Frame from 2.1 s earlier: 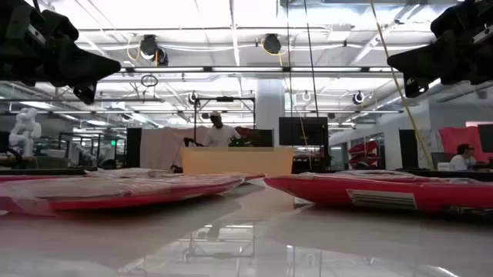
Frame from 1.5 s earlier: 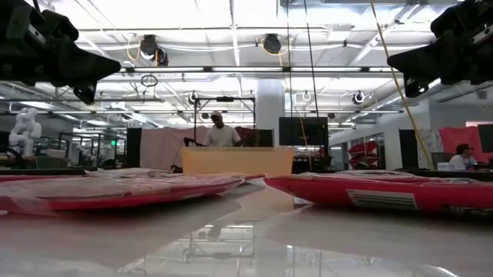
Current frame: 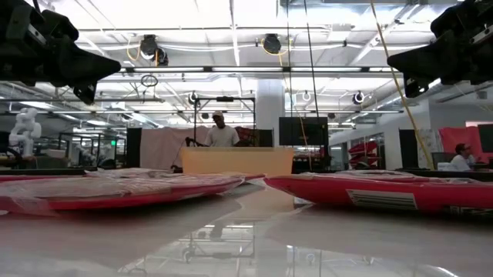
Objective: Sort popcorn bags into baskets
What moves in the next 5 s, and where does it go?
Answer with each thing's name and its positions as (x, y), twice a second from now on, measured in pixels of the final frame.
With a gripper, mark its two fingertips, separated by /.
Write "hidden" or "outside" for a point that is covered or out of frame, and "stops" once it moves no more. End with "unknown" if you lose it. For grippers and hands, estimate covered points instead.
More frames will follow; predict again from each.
robot's left gripper: (119, 69)/(118, 67) (119, 69)/(118, 67) (119, 68)/(118, 67) (119, 69)/(118, 67) (119, 69)/(118, 67) (119, 68)/(118, 67) (120, 61)/(119, 60) (119, 39)/(118, 37) outside outside outside

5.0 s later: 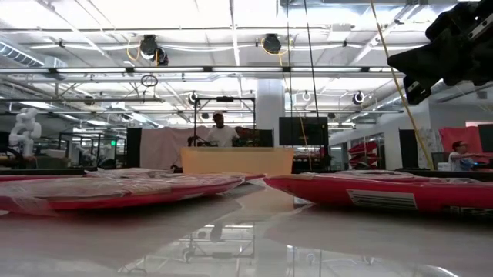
red popcorn bag: (42, 180) (42, 180) (42, 180) (42, 180) (47, 179) (85, 163) (180, 118) (252, 94) (290, 63) (297, 61) (297, 65)
robot's left gripper: outside (65, 77)/(59, 72) (2, 118)/outside outside outside (29, 173)/(28, 174) (144, 105)/(143, 105) (218, 65)/(218, 66) (248, 37)/(248, 37) (249, 41)/(249, 41) (253, 44)/(253, 45)
robot's right gripper: (393, 75)/(393, 75) (391, 76)/(391, 76) (389, 77)/(389, 77) (385, 70)/(385, 70) (385, 70)/(385, 70) (380, 67)/(380, 67) (345, 67)/(345, 72) (291, 45)/(292, 60) (289, 35)/(288, 55) (295, 55)/(299, 71) (301, 46)/(297, 69)

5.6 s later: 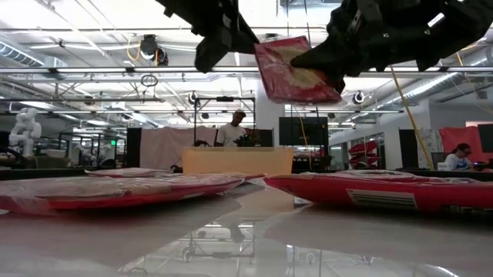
red popcorn bag: (297, 71) (298, 79) (298, 64) (289, 46) (280, 28) (271, 31) (267, 37) (259, 60) (237, 96) (220, 123) (220, 144)
robot's left gripper: (256, 45)/(257, 53) (241, 62)/(247, 68) (258, 50)/(264, 40) (250, 45)/(255, 27) (249, 46)/(256, 24) (251, 41)/(252, 36) (251, 46)/(251, 45) (242, 66)/(242, 65) (221, 102)/(222, 101) (207, 119)/(208, 119) (207, 138)/(210, 137)
robot's right gripper: (292, 64)/(292, 66) (296, 67)/(296, 67) (293, 52)/(294, 52) (291, 25)/(291, 26) (282, 22)/(282, 23) (273, 21)/(273, 22) (269, 29)/(270, 30) (284, 55)/(288, 62) (304, 107)/(308, 110) (310, 102)/(312, 106) (324, 91)/(325, 97)

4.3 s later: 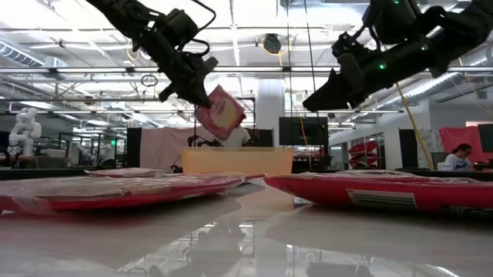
red popcorn bag: (220, 112) (220, 138) (220, 155) hidden hidden hidden hidden hidden hidden hidden hidden
robot's left gripper: (208, 109)/(209, 108) (209, 135)/(210, 134) (204, 140)/(210, 138) (229, 119)/(234, 117) (251, 133)/(252, 132) (241, 166)/(241, 166) (223, 172)/(224, 172) (215, 167)/(215, 167) (225, 123)/(225, 123) (259, 88)/(259, 87) (259, 87)/(259, 86)
robot's right gripper: (305, 104)/(308, 107) (319, 94)/(321, 100) (325, 91)/(327, 96) (325, 90)/(326, 96) (325, 92)/(327, 98) (327, 101)/(330, 107) (327, 103)/(330, 108) (327, 103)/(330, 108) (330, 125)/(334, 130) (360, 154)/(355, 150) (376, 185)/(368, 172)

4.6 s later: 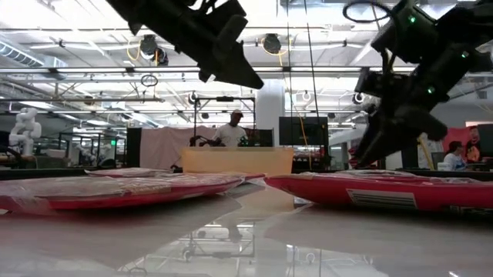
red popcorn bag: (348, 178) (348, 178) (348, 178) (348, 178) (347, 178) (339, 175) (314, 161) (305, 151) (298, 143) (267, 106) (244, 121)
robot's left gripper: (261, 85)/(262, 85) (259, 87)/(259, 87) (266, 86)/(269, 85) (284, 123)/(300, 128) (287, 126)/(299, 130) (286, 127)/(298, 130) (288, 119)/(300, 128) (293, 120)/(301, 127) (297, 116)/(297, 116) (254, 62)/(254, 61) (242, 74)/(242, 74)
robot's right gripper: (366, 161)/(360, 155) (374, 187)/(368, 177) (358, 163)/(358, 163) (372, 158)/(371, 157) (394, 180)/(380, 166) (371, 176)/(370, 175) (330, 133)/(330, 133) (317, 114)/(317, 114) (309, 94)/(309, 94) (322, 48)/(323, 49) (271, 47)/(276, 50)

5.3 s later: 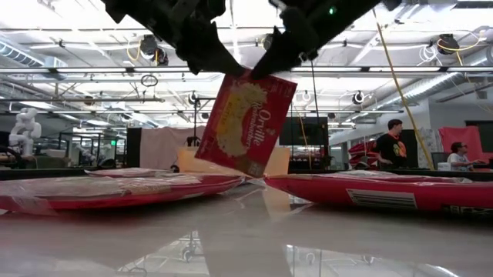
red popcorn bag: (246, 122) (257, 115) (269, 63) (260, 2) hidden hidden hidden hidden (206, 86) (210, 104) (221, 100)
robot's left gripper: (241, 72)/(241, 72) (233, 78)/(234, 76) (202, 92)/(207, 90) (215, 73)/(220, 66) (204, 21)/(207, 11) outside outside (206, 30)/(207, 28) (183, 78)/(183, 76) (181, 94)/(180, 93) (189, 91)/(189, 88)
robot's right gripper: (254, 81)/(258, 81) (265, 88)/(265, 88) (281, 33)/(281, 33) outside outside outside outside (299, 32)/(302, 48) (240, 44)/(245, 56) (216, 70)/(219, 77) (225, 78)/(225, 78)

